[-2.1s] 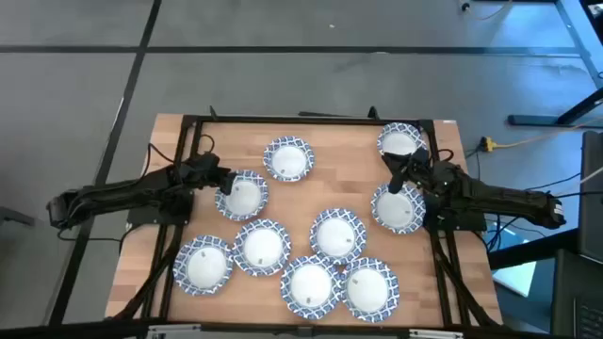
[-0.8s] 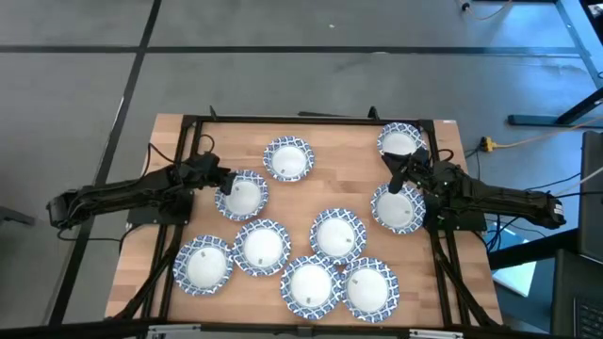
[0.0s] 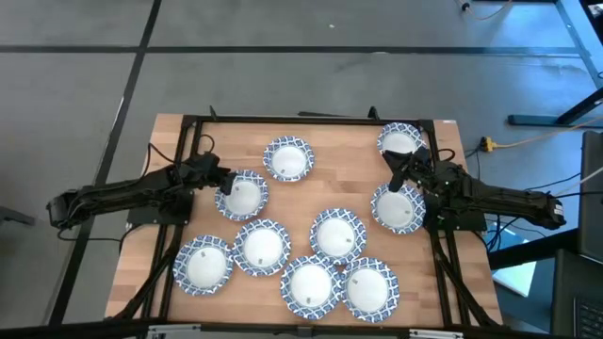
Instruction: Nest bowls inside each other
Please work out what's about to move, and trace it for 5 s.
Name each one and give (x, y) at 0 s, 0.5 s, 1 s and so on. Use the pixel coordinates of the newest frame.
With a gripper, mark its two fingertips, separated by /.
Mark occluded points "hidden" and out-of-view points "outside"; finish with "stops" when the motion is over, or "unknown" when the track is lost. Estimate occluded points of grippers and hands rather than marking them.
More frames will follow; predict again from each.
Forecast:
robot's left gripper: (231, 171)/(237, 174) (231, 171)/(237, 174) (231, 171)/(237, 174) (231, 171)/(237, 174) (236, 162)/(242, 166) stops
robot's right gripper: (383, 154)/(385, 152) (383, 154)/(385, 151) (381, 156)/(389, 147) (385, 149)/(394, 140) (384, 147)/(395, 137) (387, 157)/(401, 151) (387, 162)/(401, 156) (382, 162)/(394, 155) (381, 162)/(390, 156) (382, 160)/(387, 157) (385, 157)/(385, 157)

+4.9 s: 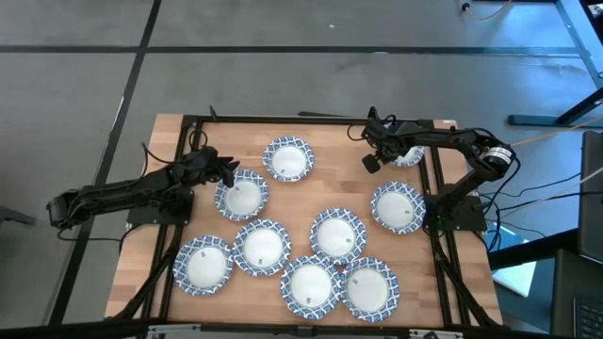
blue-patterned paper bowl: (400, 145) (387, 141) (359, 155) (340, 195) (339, 224) (341, 221) (341, 207) (343, 195) stops
blue-patterned paper bowl: (337, 235) (337, 235) (337, 235) (337, 235) (338, 234) (342, 227) (342, 209) (343, 197) stops
robot's right gripper: (385, 157)/(385, 157) (373, 150)/(373, 150) (348, 170)/(348, 170) (344, 221)/(344, 221) (345, 244)/(345, 244) (344, 241)/(344, 241) (340, 228)/(340, 228) (339, 217)/(339, 216) (336, 218)/(340, 209) (345, 204)/(352, 194) (373, 224)/(378, 215)

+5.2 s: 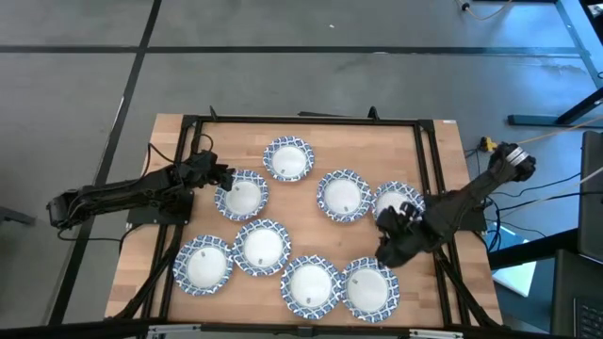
blue-patterned paper bowl: (399, 207) (399, 207) (398, 207) (397, 205) (391, 204) (369, 195) (343, 193) (338, 196) stops
robot's right gripper: (381, 240)/(386, 230) (387, 239)/(392, 229) (391, 233)/(396, 225) (392, 227)/(392, 226) (394, 226)/(394, 226) (369, 216)/(369, 216) (347, 208)/(347, 208) (342, 215)/(342, 215) (342, 223)/(343, 218) (338, 233)/(339, 224) (364, 262)/(363, 252)

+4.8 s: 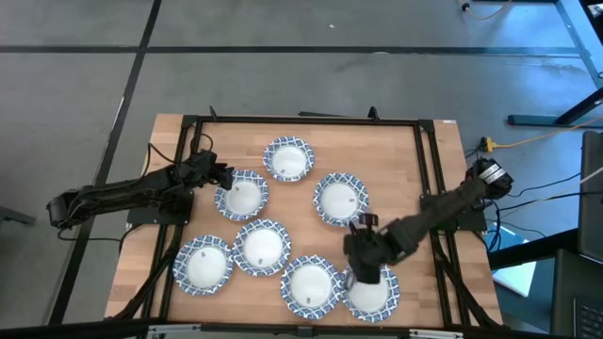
blue-patterned paper bowl: (368, 289) (368, 289) (368, 289) (369, 287) (370, 281) (362, 261) (346, 227) (338, 198) stops
robot's right gripper: (355, 254)/(355, 244) (373, 263)/(374, 253) (373, 267)/(375, 257) (372, 263)/(373, 255) (374, 258)/(374, 258) (367, 242)/(367, 242) (355, 200)/(355, 199) (348, 177)/(349, 177) (355, 181)/(355, 180) (355, 180)/(356, 179) (346, 179)/(350, 172)

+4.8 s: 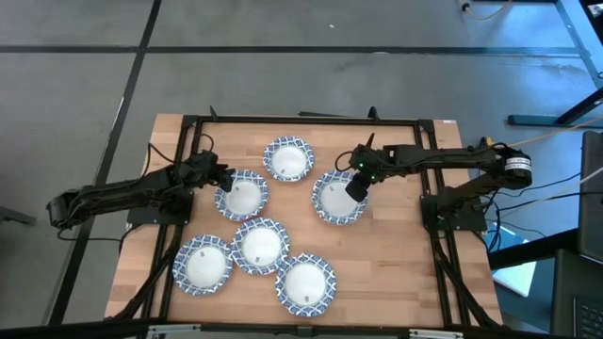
robot's right gripper: (354, 181)/(357, 177) (324, 179)/(327, 172) (315, 169)/(318, 161) (314, 173)/(316, 163) (299, 179)/(299, 169) (298, 183)/(298, 174) (298, 182)/(299, 173) (299, 183)/(299, 174) (299, 181)/(299, 177) (298, 178)/(298, 178) (293, 169)/(293, 168)

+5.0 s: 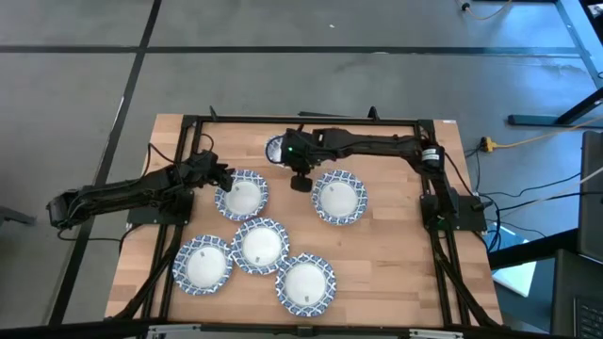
blue-patterned paper bowl: (289, 152) (292, 161) (305, 162) (321, 163) (338, 176) (338, 183) (339, 189) stops
robot's right gripper: (293, 169)/(293, 168) (296, 179)/(296, 179) (310, 170)/(310, 169) (331, 180)/(332, 179) (343, 197)/(343, 197) (348, 201)/(348, 201) (340, 208)/(340, 208) (340, 213)/(342, 205) (327, 224)/(330, 215) (322, 248)/(324, 239) (320, 268)/(321, 260)

